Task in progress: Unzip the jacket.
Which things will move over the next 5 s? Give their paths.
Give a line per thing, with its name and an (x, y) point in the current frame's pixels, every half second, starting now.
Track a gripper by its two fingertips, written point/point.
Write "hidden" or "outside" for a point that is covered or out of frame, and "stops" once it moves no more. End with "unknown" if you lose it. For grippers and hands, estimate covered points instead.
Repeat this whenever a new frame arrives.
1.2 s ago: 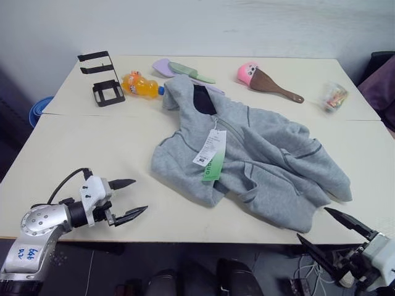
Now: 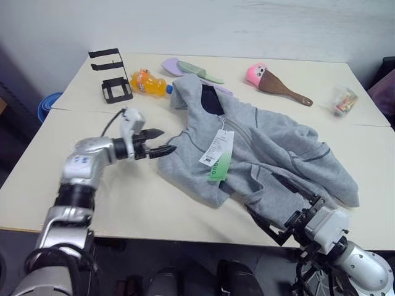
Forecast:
grey hooded zip jacket: (254, 157) (248, 157) (229, 164) (221, 177) (221, 189) (220, 197) (220, 198) (221, 198) (224, 196) (227, 193) (229, 190)
white and green paper tags: (218, 155) (212, 158) (194, 180) (201, 210) (212, 230) (214, 240) (214, 242) (215, 242) (215, 241) (213, 233) (212, 224)
left gripper: (164, 132)/(177, 147) (177, 153)/(179, 155) (147, 176)/(148, 178) (147, 208)/(148, 210) (152, 235)/(153, 237) (136, 243)/(138, 258) (148, 213)/(151, 234) (168, 175)/(172, 199) (177, 151)/(184, 176) (164, 152)/(171, 176) (150, 153)/(158, 176)
right gripper: (272, 173)/(244, 205) (278, 183)/(251, 210) (280, 186)/(256, 213) (268, 206)/(256, 228) (282, 233)/(278, 243) (300, 232)/(297, 250) (293, 203)/(289, 218) (280, 169)/(275, 178) (272, 142)/(269, 147) (288, 148)/(279, 160) (304, 154)/(290, 174)

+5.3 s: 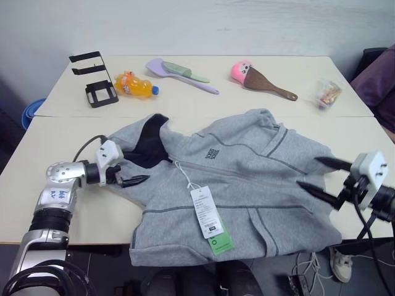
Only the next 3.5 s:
white and green paper tags: (211, 220) (211, 220) (213, 221) (223, 216) (250, 207) (277, 197) hidden hidden
left gripper: (141, 154)/(150, 176) (150, 151)/(156, 175) (177, 151)/(177, 180) (186, 151)/(186, 178) (187, 154)/(189, 180) (189, 158)/(193, 182) (187, 161)/(191, 184) (182, 165)/(187, 187)
right gripper: (314, 158)/(296, 182) (272, 171)/(256, 193) (217, 181)/(207, 201) (211, 186)/(202, 203) (236, 178)/(230, 189) (261, 171)/(257, 175) outside outside

